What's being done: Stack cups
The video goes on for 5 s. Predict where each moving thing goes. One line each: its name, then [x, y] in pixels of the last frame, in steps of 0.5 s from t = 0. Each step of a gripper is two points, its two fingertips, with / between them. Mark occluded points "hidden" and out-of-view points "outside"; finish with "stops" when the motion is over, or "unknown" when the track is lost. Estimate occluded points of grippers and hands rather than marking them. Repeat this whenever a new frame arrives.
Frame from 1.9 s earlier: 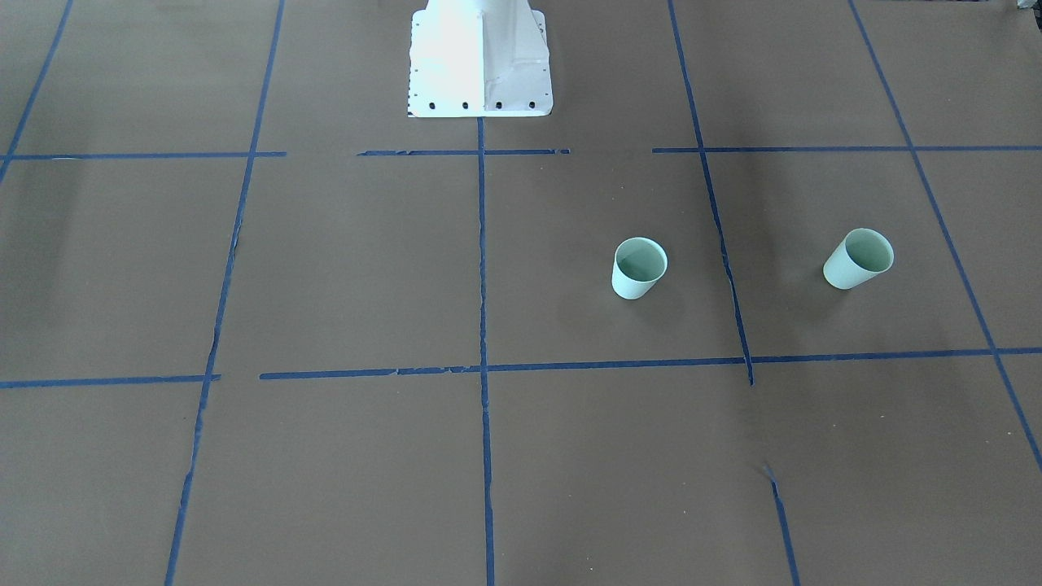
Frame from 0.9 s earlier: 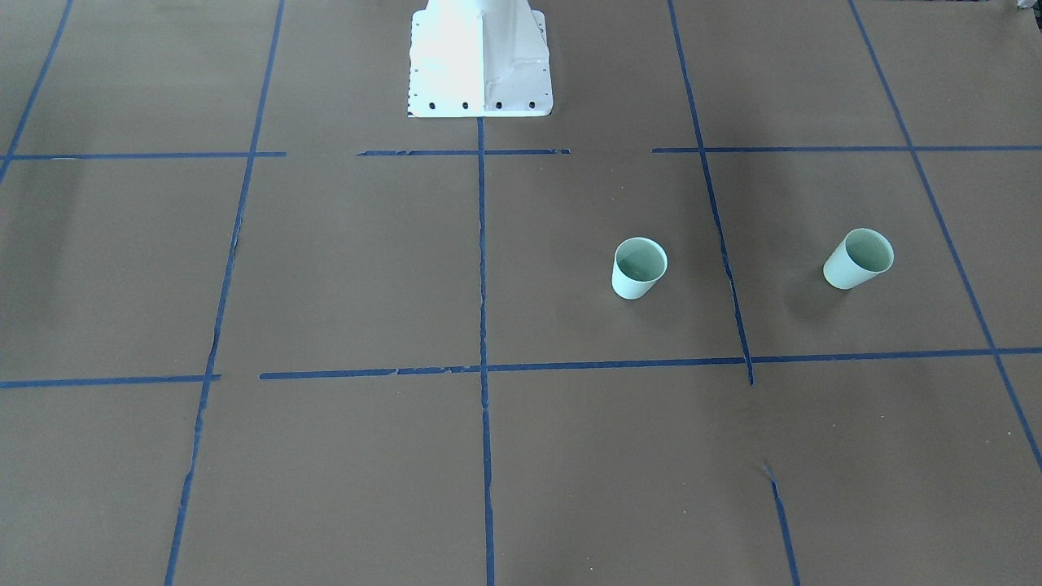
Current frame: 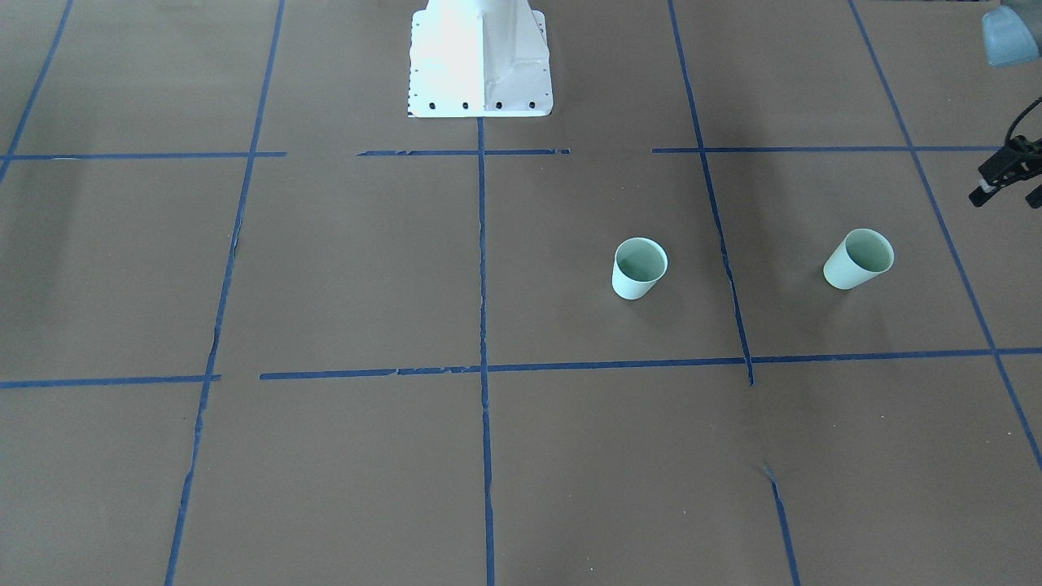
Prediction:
mint green cup: [858, 259] [858, 259] [858, 259] [856, 254] [854, 248] [852, 241] [864, 231] [774, 228] [680, 235] [661, 245] [654, 248]
robot's left gripper: [1026, 206]/[973, 204] [952, 231]/[904, 233] [935, 250]/[887, 252] [908, 250]/[861, 252] [886, 256]/[856, 257] [870, 245]/[868, 246] [893, 224]/[891, 225] [774, 224]/[772, 224] [686, 238]/[685, 238] [674, 246]/[672, 246] [675, 244]/[673, 245]

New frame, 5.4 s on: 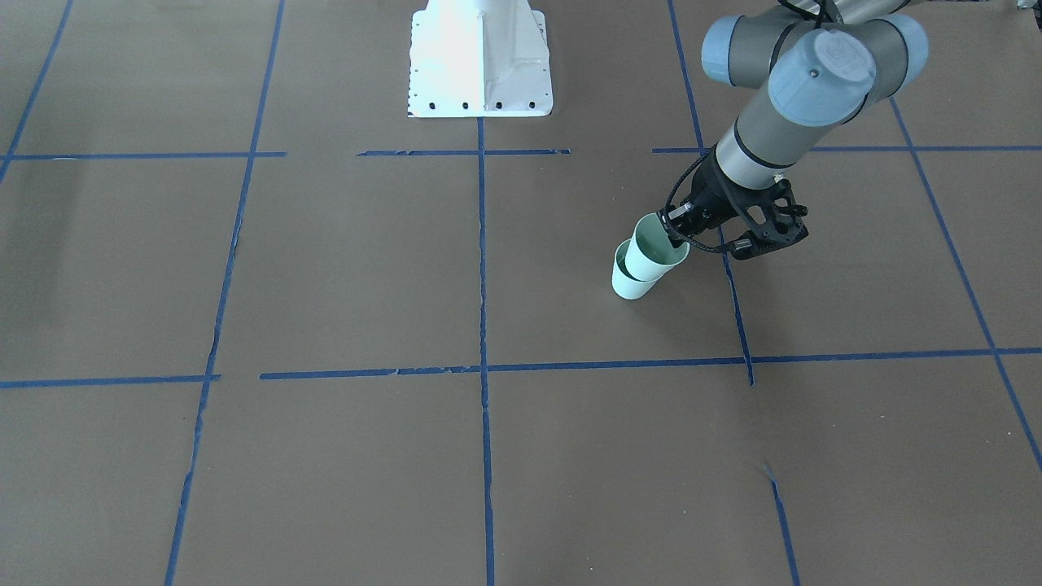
robot's left gripper: [674, 243]/[672, 244] [672, 242]/[671, 242] [683, 235]/[654, 242] [713, 227]/[657, 235] [888, 272]/[822, 273] outside outside outside outside outside outside

